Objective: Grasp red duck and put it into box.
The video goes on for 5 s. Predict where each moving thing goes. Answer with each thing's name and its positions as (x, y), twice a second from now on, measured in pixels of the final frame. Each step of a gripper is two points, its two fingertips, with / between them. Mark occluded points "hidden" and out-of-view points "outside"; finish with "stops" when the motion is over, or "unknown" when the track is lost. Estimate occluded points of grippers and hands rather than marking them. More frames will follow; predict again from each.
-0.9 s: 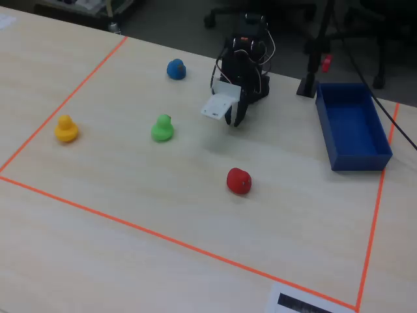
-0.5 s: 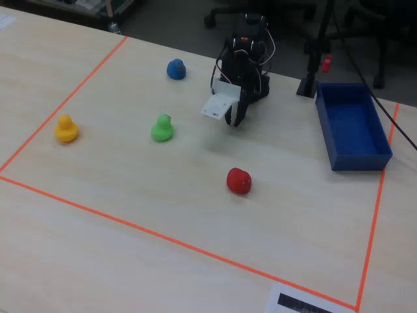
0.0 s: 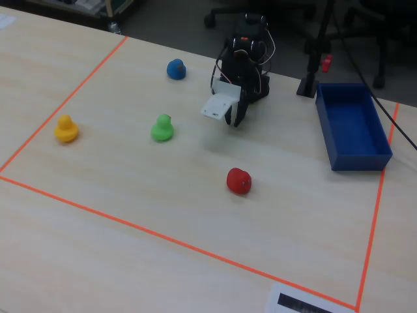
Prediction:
red rubber duck: (239, 181) (239, 181) (239, 181) (239, 181) (239, 181) (244, 175) (268, 148) (292, 121) (321, 103) hidden hidden
black robot gripper: (229, 125)/(236, 127) (229, 125)/(236, 127) (229, 125)/(234, 126) (227, 120)/(247, 125) (228, 145)/(260, 152) (237, 165)/(267, 175) (260, 142)/(285, 149) (283, 118)/(304, 123) (316, 104)/(331, 107) (336, 115)/(351, 118) (329, 122)/(342, 124)

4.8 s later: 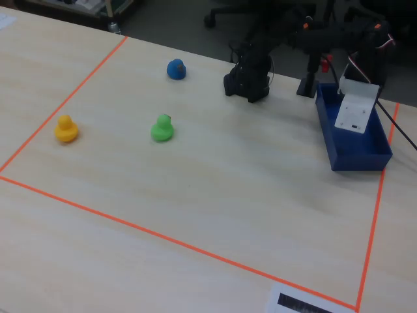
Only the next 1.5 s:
black robot gripper: (349, 121)/(362, 124) (300, 123)/(310, 125) (252, 124)/(259, 126) (223, 125)/(227, 127)

